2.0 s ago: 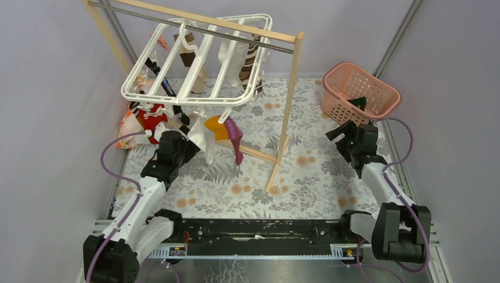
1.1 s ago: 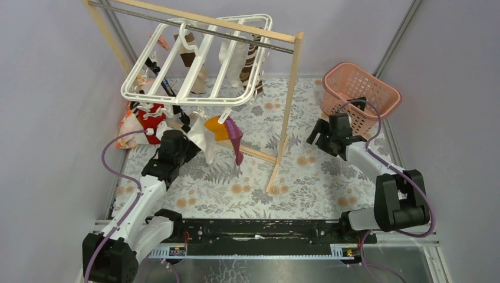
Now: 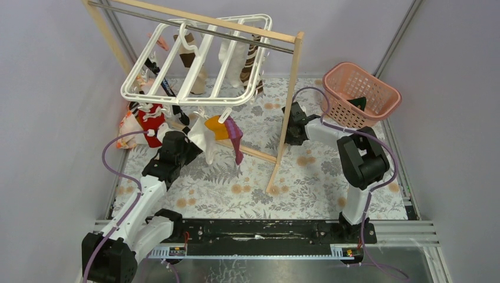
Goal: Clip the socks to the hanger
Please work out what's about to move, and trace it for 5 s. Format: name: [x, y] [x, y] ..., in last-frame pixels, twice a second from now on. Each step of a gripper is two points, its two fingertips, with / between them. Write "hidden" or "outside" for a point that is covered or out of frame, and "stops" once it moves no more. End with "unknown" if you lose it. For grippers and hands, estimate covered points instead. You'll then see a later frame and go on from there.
wooden hanging rack: [205, 89] [205, 89] [207, 83] [209, 79] [215, 81] [217, 82] [217, 82] [216, 77] [213, 68] stops
white plastic clip hanger: [200, 61] [200, 60] [202, 54] [207, 49] [214, 50] [216, 50] [216, 51] [216, 47] [218, 40] [221, 37] [222, 40]
right gripper: [284, 111]/[287, 143] [280, 107]/[284, 141] [284, 97]/[285, 129] [288, 93]/[287, 123] [301, 118]/[306, 132] [303, 144]/[310, 148] [293, 147]/[298, 150] [287, 136]/[290, 140] [285, 121]/[288, 124] [287, 115]/[291, 118] [305, 110]/[312, 115]

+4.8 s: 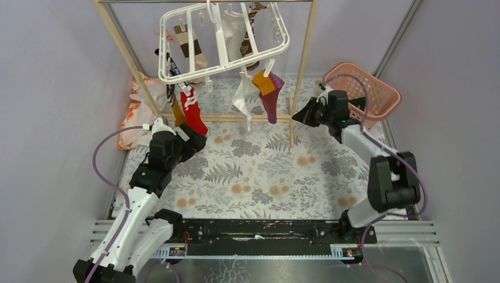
left gripper: [183, 124]/[206, 141] [183, 123]/[205, 141] [181, 125]/[206, 140] [196, 131]/[215, 139] [205, 127]/[219, 130] [202, 125]/[215, 125] [193, 131]/[207, 132] [177, 125]/[195, 127] [189, 108]/[203, 112] [193, 97]/[207, 111] [195, 97]/[210, 113]
right gripper: [292, 117]/[297, 120] [330, 97]/[339, 105] [351, 87]/[358, 99] [308, 99]/[318, 115] [268, 103]/[285, 123] [235, 105]/[253, 122] [233, 92]/[243, 108] [247, 79]/[255, 98] [254, 87]/[267, 109] [244, 95]/[258, 113] [236, 99]/[254, 117]

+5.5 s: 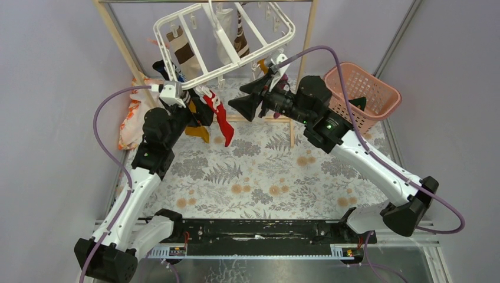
left gripper: [195, 97]/[213, 115] [195, 97]/[213, 115] [195, 97]/[213, 115] [195, 97]/[214, 115] [195, 97]/[214, 116] [195, 97]/[214, 116] [195, 97]/[214, 116] [196, 97]/[214, 116] [196, 97]/[215, 116] [199, 102]/[217, 115] [202, 109]/[218, 114]
right gripper: [229, 102]/[250, 120] [228, 98]/[245, 116] [231, 91]/[245, 110] [230, 92]/[243, 112] [228, 95]/[241, 115] [224, 93]/[237, 113] [221, 90]/[234, 111] [222, 88]/[235, 109] [226, 88]/[239, 109] [231, 90]/[246, 111] [230, 89]/[242, 91]

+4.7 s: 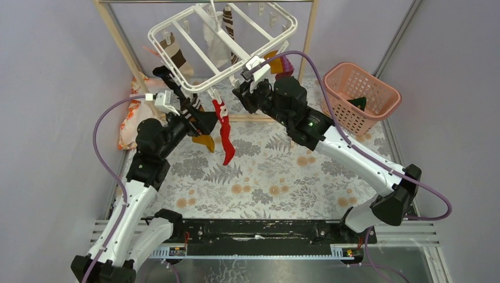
white plastic clip hanger: [223, 42] [222, 41] [223, 42] [225, 42] [226, 42] [231, 43] [233, 43] [240, 42] [247, 40] [254, 38] [254, 39]
left gripper: [201, 106]/[218, 114] [204, 113]/[217, 114] [205, 106]/[218, 108] [204, 97]/[217, 100] [179, 101]/[193, 103] [206, 95]/[220, 101] [220, 91]/[232, 95] [228, 87]/[240, 90] [235, 84]/[246, 87] [240, 82]/[251, 86] [240, 82]/[250, 86]
right gripper: [233, 91]/[248, 110] [228, 88]/[238, 75] [231, 93]/[239, 77] [234, 94]/[243, 78] [236, 94]/[245, 78] [236, 95]/[246, 79] [238, 95]/[249, 80] stops

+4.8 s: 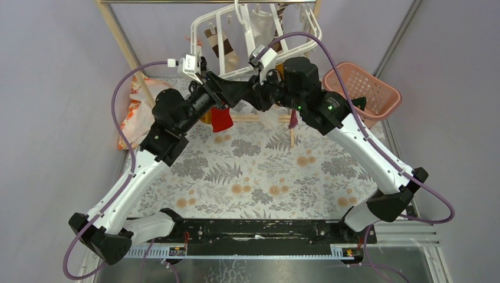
left gripper: [241, 82]/[251, 86] [240, 83]/[250, 86] [236, 84]/[245, 85] [238, 84]/[247, 86] [239, 83]/[248, 86] [240, 81]/[248, 84] [240, 80]/[247, 82] [240, 79]/[245, 80] [240, 77]/[244, 79] stops
right gripper: [241, 95]/[252, 80] [241, 96]/[252, 80] [241, 96]/[252, 80] [241, 96]/[252, 80] [241, 96]/[252, 80] [241, 96]/[252, 80] [242, 96]/[253, 79] [245, 97]/[257, 84] [257, 106]/[272, 113] [296, 91]/[307, 108] [341, 79]/[349, 91]

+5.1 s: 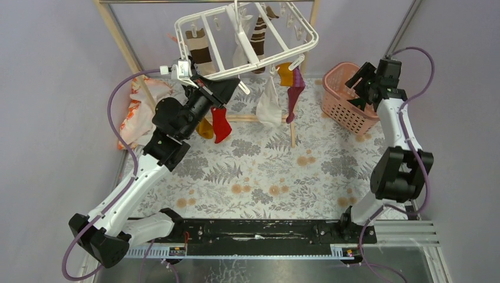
dark green sock: [357, 104] [357, 104] [357, 104] [356, 105] [356, 105] [355, 103] [354, 98] [359, 82] [351, 73] [330, 112] [304, 148]
right gripper: [346, 84]/[356, 95] [354, 85]/[364, 98] [352, 97]/[360, 107] [350, 101]/[360, 109] [356, 86]/[367, 97] [359, 80]/[369, 92] [357, 90]/[363, 96] [361, 84]/[364, 88] [356, 79]/[359, 84] [338, 117]/[341, 121] [312, 148]/[315, 152]

